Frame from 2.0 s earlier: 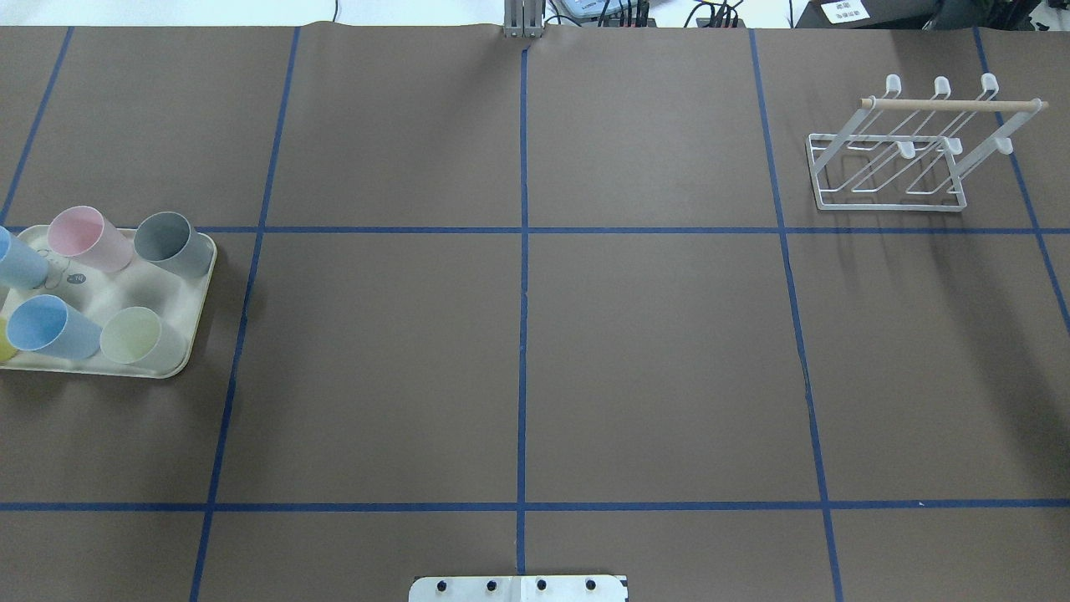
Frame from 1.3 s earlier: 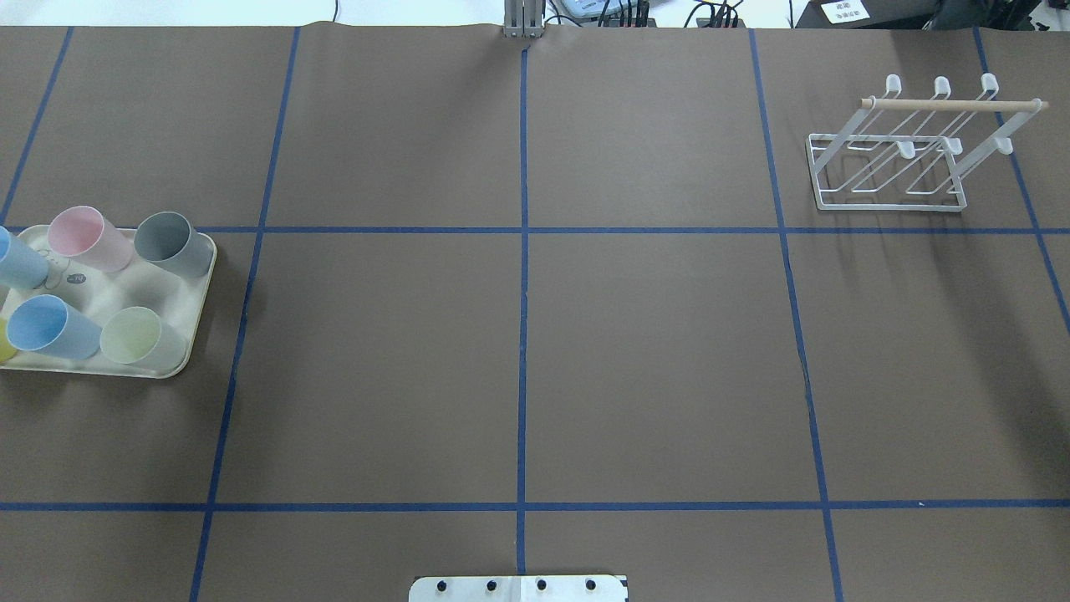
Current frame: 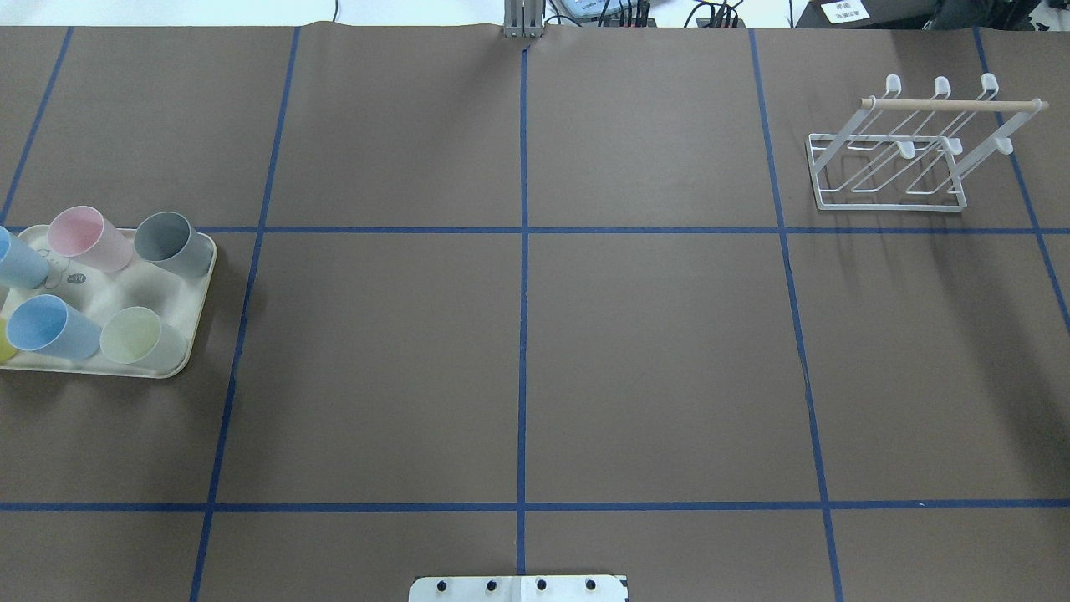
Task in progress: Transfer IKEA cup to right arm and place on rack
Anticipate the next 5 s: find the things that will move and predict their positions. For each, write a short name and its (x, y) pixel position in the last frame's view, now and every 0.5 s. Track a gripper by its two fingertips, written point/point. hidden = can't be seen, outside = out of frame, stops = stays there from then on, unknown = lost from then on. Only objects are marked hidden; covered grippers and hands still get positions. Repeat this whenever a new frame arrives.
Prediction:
yellow cup: (5, 341) (5, 341) (5, 341) (5, 341) (5, 341) (5, 341) (5, 341) (5, 341) (5, 341) (5, 341) (2, 306)

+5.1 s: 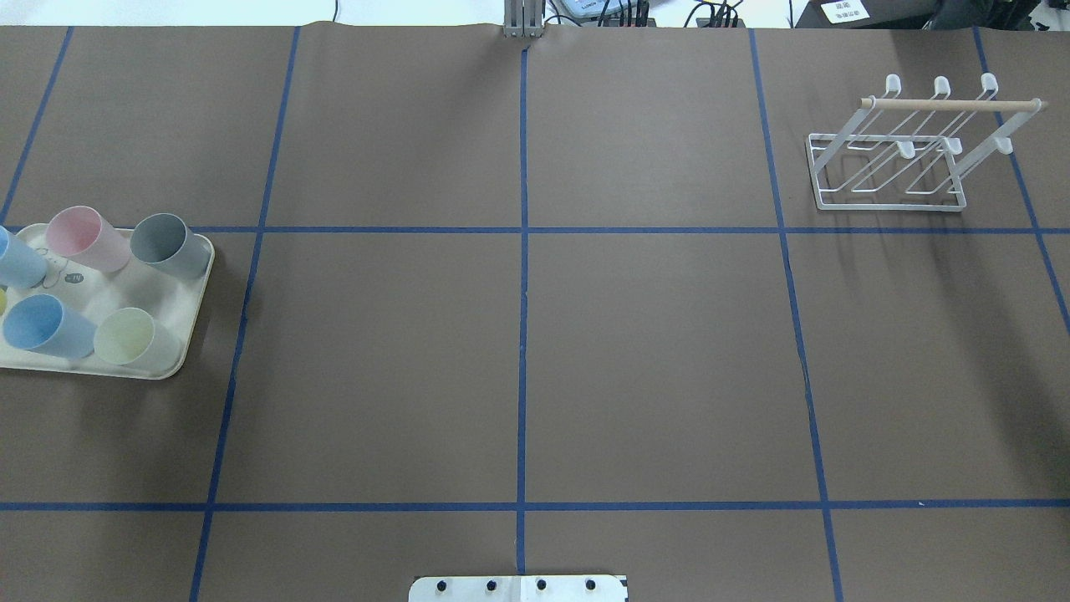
yellow cup: (2, 301) (2, 246) (60, 219) (159, 175) (215, 171) (363, 155) (417, 140) (447, 129) (470, 125) (501, 125) (527, 149)
robot's left gripper: outside outside outside (122, 180)/(124, 180) (245, 180)/(247, 179) (333, 175)/(335, 174) (393, 165)/(395, 164) (437, 159)/(438, 157) (455, 158)/(455, 155) (490, 176)/(490, 173) (509, 194)/(508, 191)
robot's right gripper: outside outside outside (1018, 186)/(1068, 188) (956, 154)/(1005, 166) (893, 138)/(939, 160) (835, 137)/(874, 169) (771, 133)/(801, 177) (701, 143)/(716, 198) (664, 158)/(663, 221) (639, 151)/(634, 218)

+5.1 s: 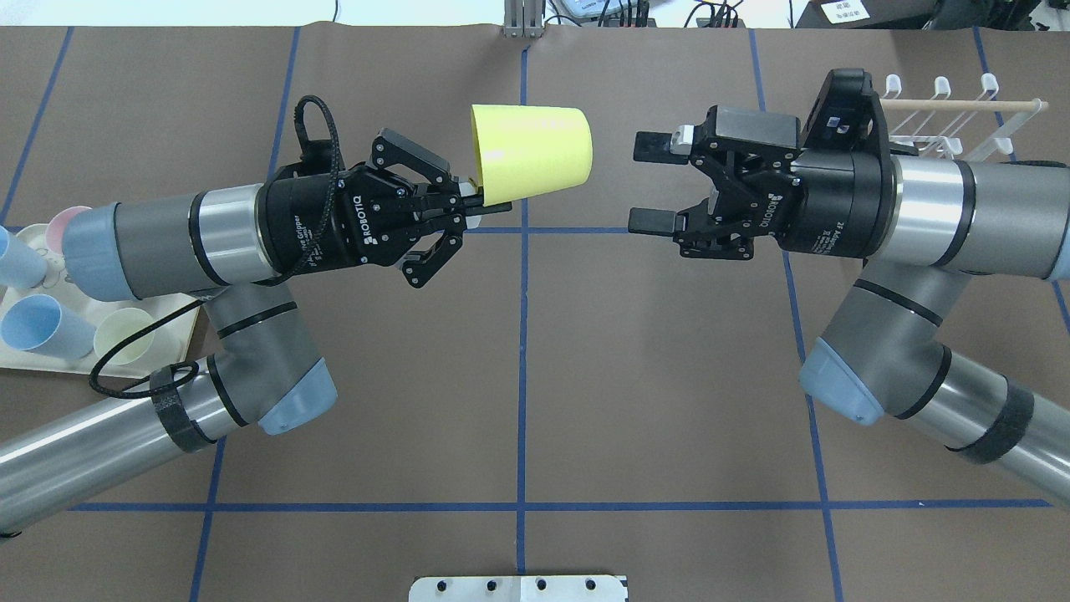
yellow cup: (530, 152) (543, 174) (555, 197) (566, 211) (573, 215) (576, 215) (578, 214) (600, 213) (671, 205) (757, 161) (849, 123)
robot's left gripper: (510, 197)/(510, 194) (521, 222)/(520, 219) (532, 244)/(531, 241) (544, 258)/(543, 254) (552, 261)/(552, 258) (554, 257)/(553, 249) (546, 266)/(535, 207) (477, 261)/(451, 166) (383, 191)/(360, 96) (346, 188)/(356, 126) (291, 182)/(319, 146)
robot's right gripper: (636, 150)/(630, 217) (622, 147)/(616, 216) (608, 153)/(604, 222) (599, 163)/(596, 231) (595, 167)/(592, 230) (587, 176)/(585, 226) (589, 176)/(586, 224) (609, 182)/(604, 229) (679, 177)/(671, 215) (777, 130)/(785, 152) (877, 85)/(898, 103)

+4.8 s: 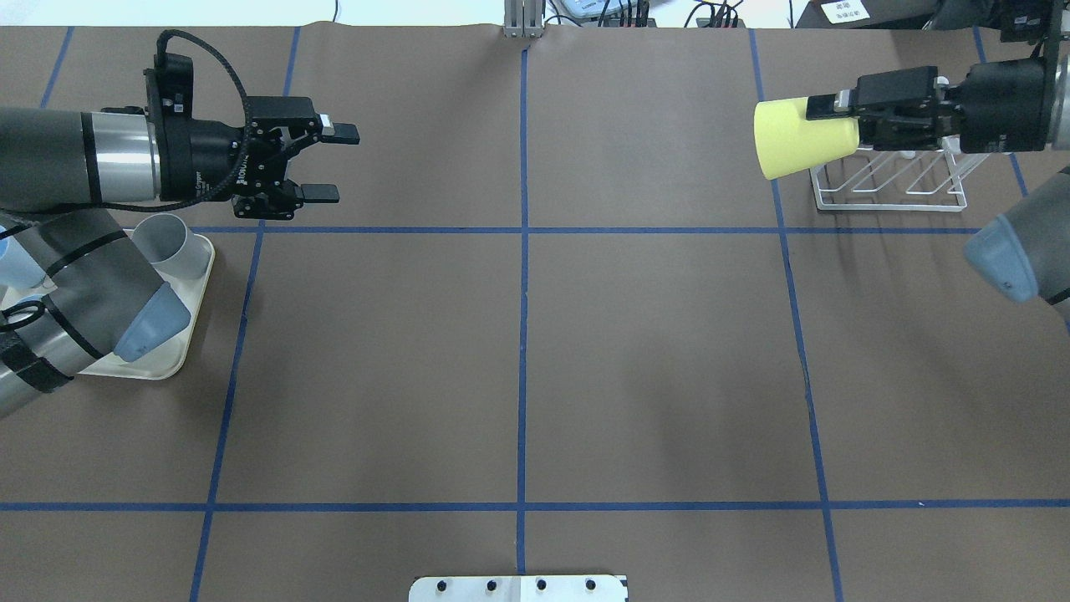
yellow cup: (806, 135) (898, 116) (949, 149) (945, 151) (941, 154) (932, 151) (917, 153) (898, 163) stops
robot's left gripper: (325, 186)/(348, 140) (269, 179)/(301, 151) (262, 176)/(296, 151) (260, 176)/(295, 151) (259, 177)/(293, 152) (259, 178)/(293, 153) (259, 179)/(293, 154) (243, 182)/(278, 159) (140, 165)/(183, 156) outside/(49, 214) outside
robot's right gripper: (834, 95)/(850, 115) (917, 89)/(947, 101) (936, 127)/(977, 135) (925, 146)/(969, 152) (924, 135)/(969, 138) (914, 131)/(959, 135) (898, 137)/(944, 140) (885, 132)/(946, 136) (885, 124)/(946, 128) (897, 133)/(960, 137) (894, 135)/(956, 139)

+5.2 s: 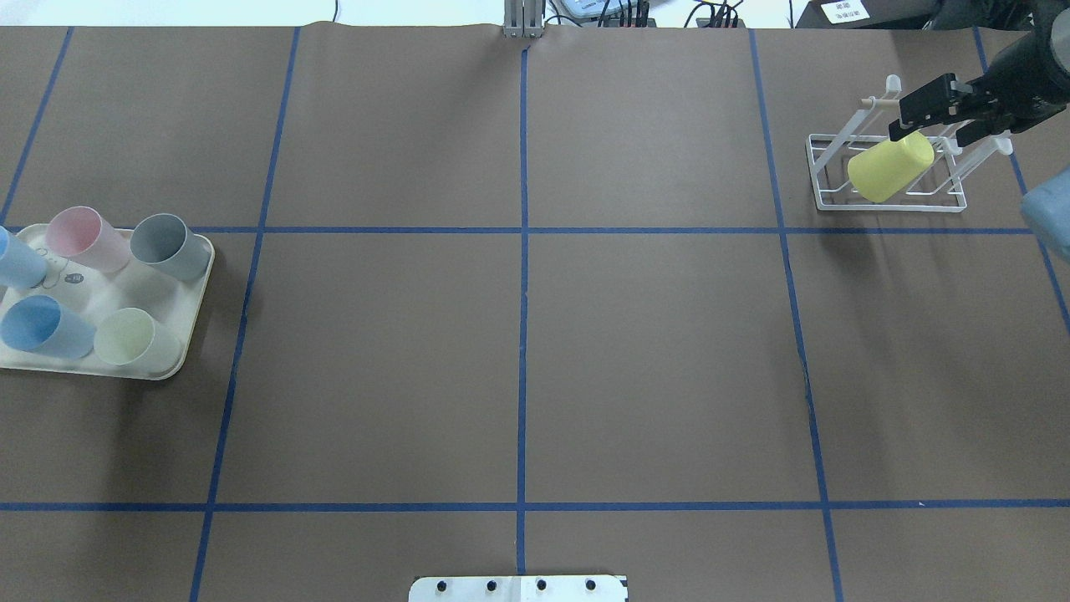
light blue cup: (13, 259) (13, 259) (13, 259) (13, 259) (10, 249) (4, 232) hidden (23, 167) (171, 147) (432, 151) (495, 148)
robot's left gripper: outside outside outside outside outside outside outside (29, 170)/(30, 169) (224, 157)/(225, 155) (406, 174)/(407, 172) (474, 182)/(474, 180)
robot's right gripper: (893, 135)/(955, 140) (890, 137)/(952, 141) (890, 137)/(951, 142) (890, 138)/(952, 142) (889, 139)/(951, 144) (882, 137)/(943, 142) (847, 130)/(905, 145) (794, 117)/(838, 154) (759, 124)/(789, 173) (720, 138)/(743, 195) (678, 151)/(679, 219)

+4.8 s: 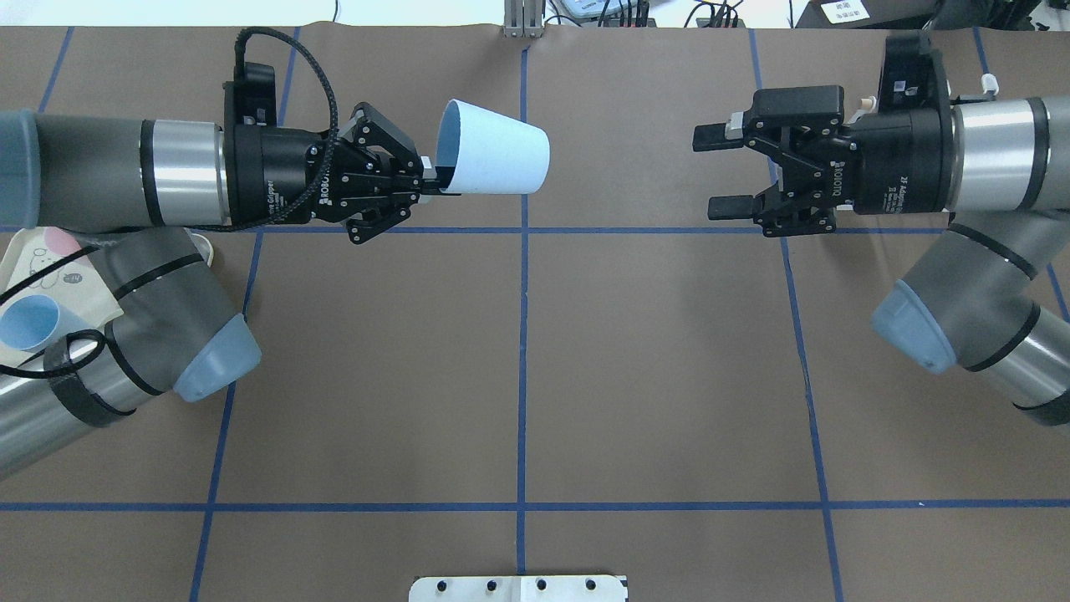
light blue cup: (492, 149) (501, 147) (531, 176) (562, 205) (583, 222) (587, 227) (591, 231) (595, 228) (630, 211) (704, 172) (879, 114)
robot's left gripper: (459, 181)/(459, 179) (475, 182)/(475, 179) (505, 219)/(504, 216) (541, 251)/(541, 248) (558, 266)/(557, 263) (562, 271)/(562, 268) (562, 271)/(562, 268) (559, 271)/(553, 232) (493, 247)/(475, 168) (437, 218)/(413, 134) (382, 178)/(370, 106)
robot's right gripper: (695, 144)/(708, 207) (667, 164)/(659, 234) (643, 162)/(630, 240) (630, 173)/(618, 251) (617, 179)/(606, 256) (609, 182)/(599, 252) (607, 184)/(599, 252) (606, 188)/(599, 245) (655, 166)/(645, 222) (768, 112)/(765, 154) (919, 79)/(927, 103)

